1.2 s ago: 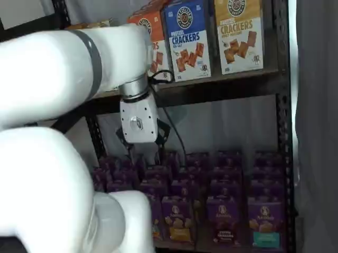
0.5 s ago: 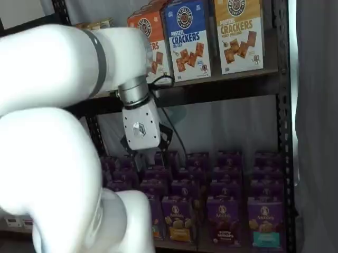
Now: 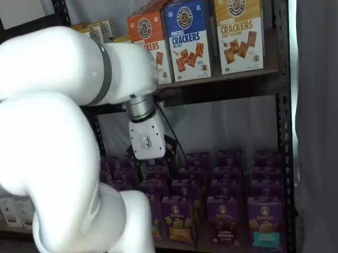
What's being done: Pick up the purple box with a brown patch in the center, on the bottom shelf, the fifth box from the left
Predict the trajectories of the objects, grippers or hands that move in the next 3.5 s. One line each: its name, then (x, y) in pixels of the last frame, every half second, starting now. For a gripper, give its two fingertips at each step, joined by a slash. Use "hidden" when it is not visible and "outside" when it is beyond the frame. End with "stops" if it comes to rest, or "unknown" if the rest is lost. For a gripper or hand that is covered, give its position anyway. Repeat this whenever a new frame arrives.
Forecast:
gripper: (146, 174)/(171, 172) (153, 180)/(177, 178) (161, 186)/(184, 185) (168, 193)/(191, 192) (175, 200)/(197, 200) (180, 203)/(201, 203) (186, 203)/(207, 203) (192, 200)/(212, 200)

